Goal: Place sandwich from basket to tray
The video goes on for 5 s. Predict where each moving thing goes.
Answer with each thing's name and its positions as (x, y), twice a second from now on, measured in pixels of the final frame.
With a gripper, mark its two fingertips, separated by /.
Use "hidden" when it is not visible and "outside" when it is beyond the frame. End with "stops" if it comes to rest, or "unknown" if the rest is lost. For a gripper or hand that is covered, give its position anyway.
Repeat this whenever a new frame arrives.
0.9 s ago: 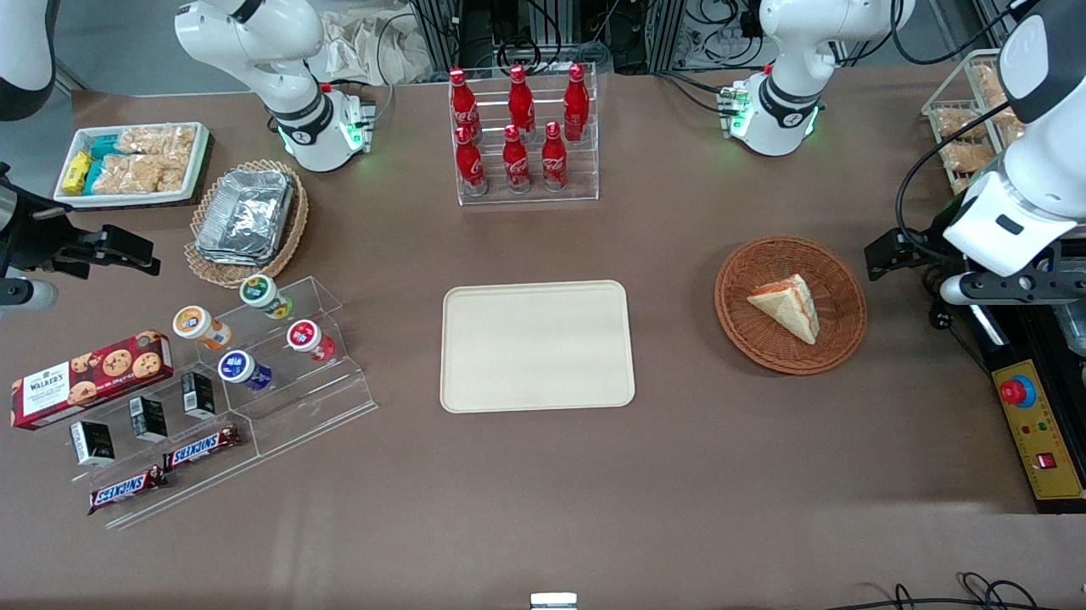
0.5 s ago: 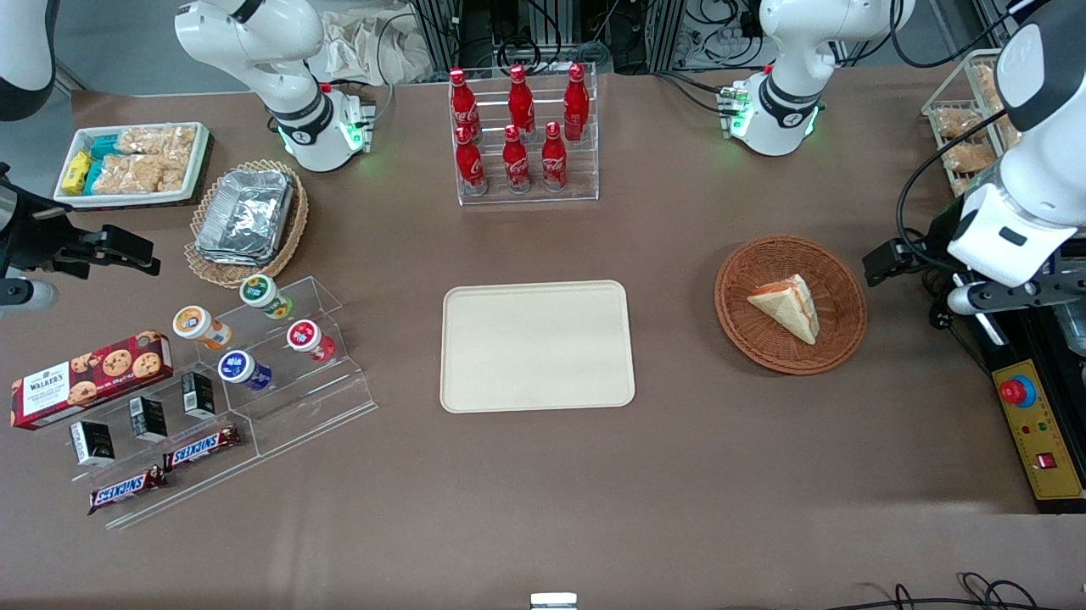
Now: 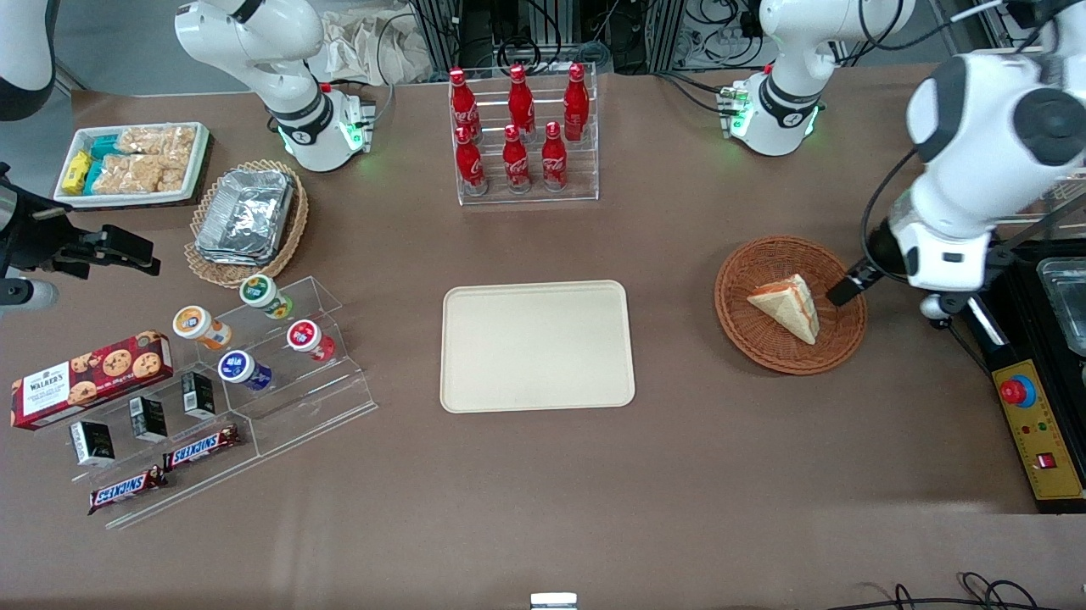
triangular sandwich: (787, 307) (787, 307) (788, 308) (789, 312) (792, 312) (799, 297) (743, 283) (670, 324) (638, 347) (612, 364) (607, 362)
gripper: (834, 301)/(873, 267) (798, 293)/(823, 258) (783, 303)/(803, 268) (780, 307)/(794, 281) (790, 311)/(796, 300) (792, 280)/(801, 274) (738, 255)/(750, 252) (661, 293)/(671, 291) (618, 329)/(626, 327) (604, 333)/(612, 332) (584, 330)/(617, 326)

